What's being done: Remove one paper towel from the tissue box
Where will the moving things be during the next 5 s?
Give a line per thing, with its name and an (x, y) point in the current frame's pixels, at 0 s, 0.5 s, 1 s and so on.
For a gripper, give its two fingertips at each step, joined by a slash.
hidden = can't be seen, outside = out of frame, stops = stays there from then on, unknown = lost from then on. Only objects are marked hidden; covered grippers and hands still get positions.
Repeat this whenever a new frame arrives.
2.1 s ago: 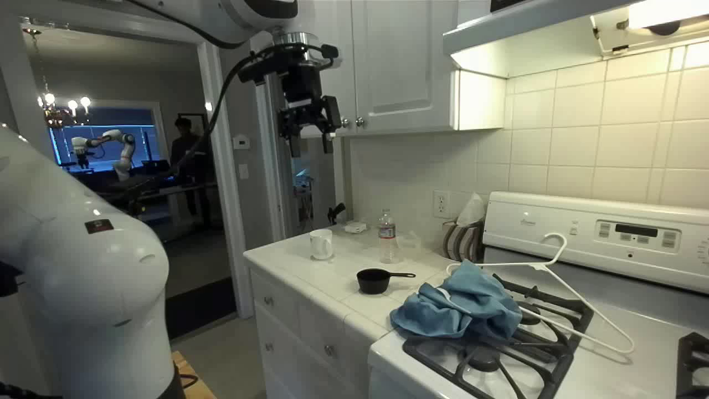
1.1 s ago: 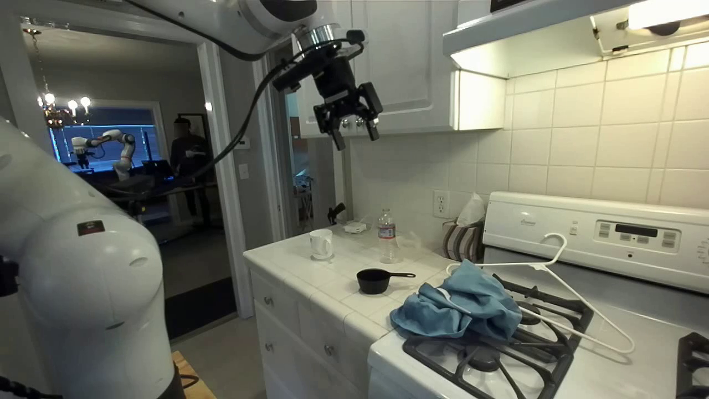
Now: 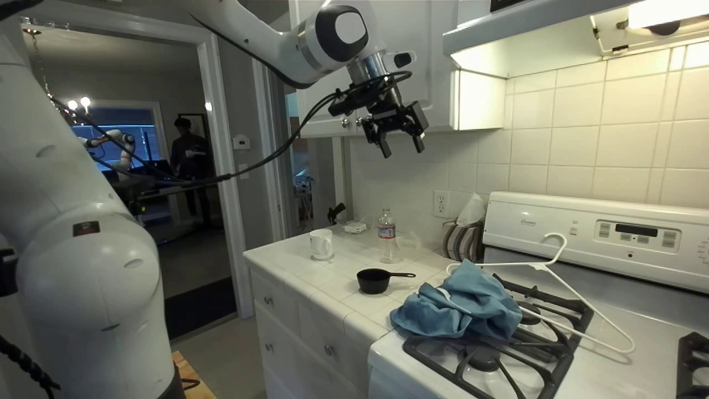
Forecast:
gripper: (422, 151)/(391, 156) (437, 178)/(408, 181) (465, 186)/(435, 189) (458, 199)/(431, 204) (459, 218)/(432, 222) (463, 222)/(436, 225) (456, 231)/(431, 233) (463, 225)/(441, 231) (469, 223)/(447, 229) (475, 212)/(452, 222) (483, 199)/(461, 211)

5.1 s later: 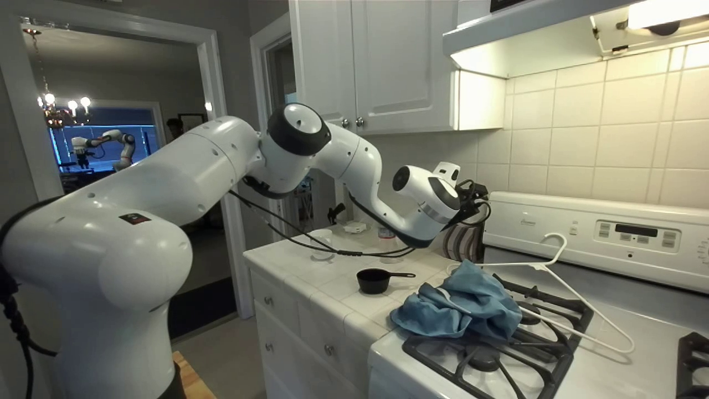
gripper: (484, 198)/(461, 210) (485, 194)/(462, 204) (477, 195)/(454, 205) (484, 200)/(459, 208) (486, 198)/(460, 205) (485, 199)/(470, 204) (484, 198)/(482, 199) (467, 214)/(467, 214) (473, 212)/(473, 212) (457, 211)/(457, 211) (457, 208)/(457, 208)

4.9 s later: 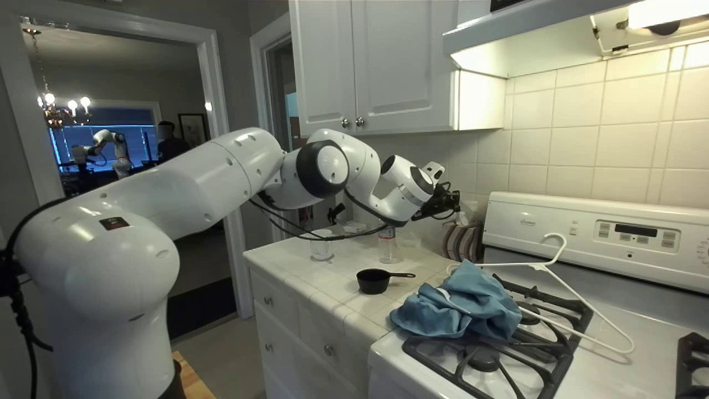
gripper: (458, 208)/(458, 209) (442, 212)/(442, 212) (441, 212)/(440, 213) (455, 209)/(455, 209) (479, 201)/(472, 205) (484, 207)/(464, 216) (483, 194)/(460, 207) (487, 191)/(463, 203) (484, 198)/(460, 209) (487, 201)/(465, 211) (487, 201)/(477, 205)

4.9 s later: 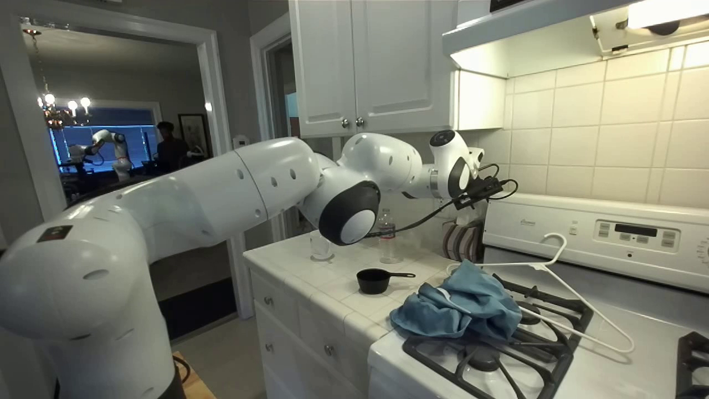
white paper tissue: (471, 211) (471, 211) (470, 211) (464, 211) (459, 211) (454, 211) (451, 211) (448, 211) (446, 211) stops
gripper: (487, 201)/(474, 207) (476, 209)/(476, 209) (466, 215)/(466, 215) (459, 212)/(459, 212) (451, 207)/(450, 207) (427, 208)/(427, 209) (422, 208)/(421, 208) (436, 210)/(433, 212) (441, 206)/(432, 213) (436, 200)/(430, 206) (433, 195)/(425, 204)

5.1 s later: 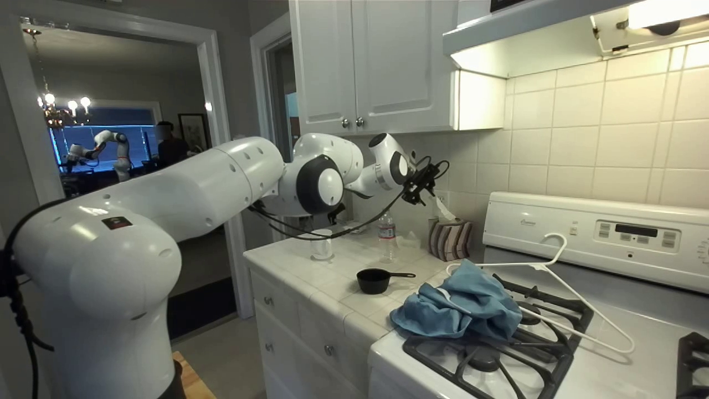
white paper tissue: (443, 207) (443, 207) (445, 208) (446, 210) (446, 211) (446, 212) (446, 213) (446, 215) hidden (444, 219) (435, 222)
black measuring cup: (378, 280) (378, 280) (378, 280) (378, 280) (378, 280) (378, 280) (378, 280) (378, 280) (378, 280) (368, 279) (339, 281)
gripper: (433, 195)/(425, 203) (438, 190)/(430, 199) (445, 189)/(435, 198) (453, 199)/(444, 206) (448, 208)/(443, 211) (446, 213)/(444, 214) (443, 216)/(443, 216) (441, 220)/(441, 220) (448, 218)/(448, 218) (456, 218)/(456, 218) (429, 218)/(429, 218)

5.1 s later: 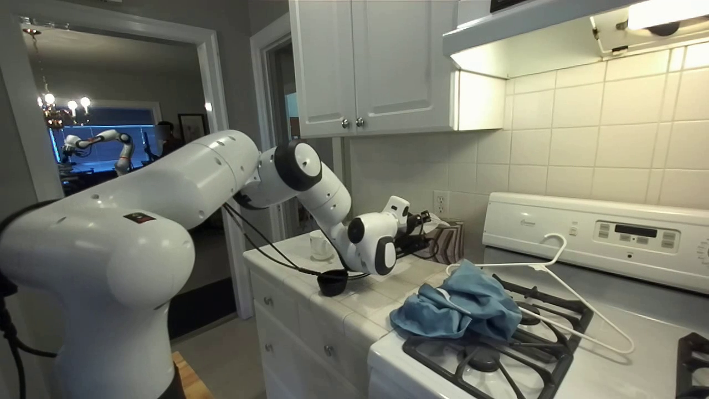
white paper tissue: (433, 223) (427, 224) (432, 224) (439, 220) (440, 212) (438, 193) (409, 193) (387, 207) (392, 236) (397, 242) (377, 242)
striped tissue box: (443, 243) (431, 249) (431, 256) stops
gripper: (427, 218)/(427, 218) (429, 213)/(429, 213) (443, 207)/(443, 208) (451, 198)/(451, 198) (446, 182)/(446, 183) (436, 159)/(436, 159) (406, 164)/(406, 164) (391, 181)/(391, 181) (400, 210)/(400, 210) (400, 216)/(400, 216) (383, 217)/(383, 217)

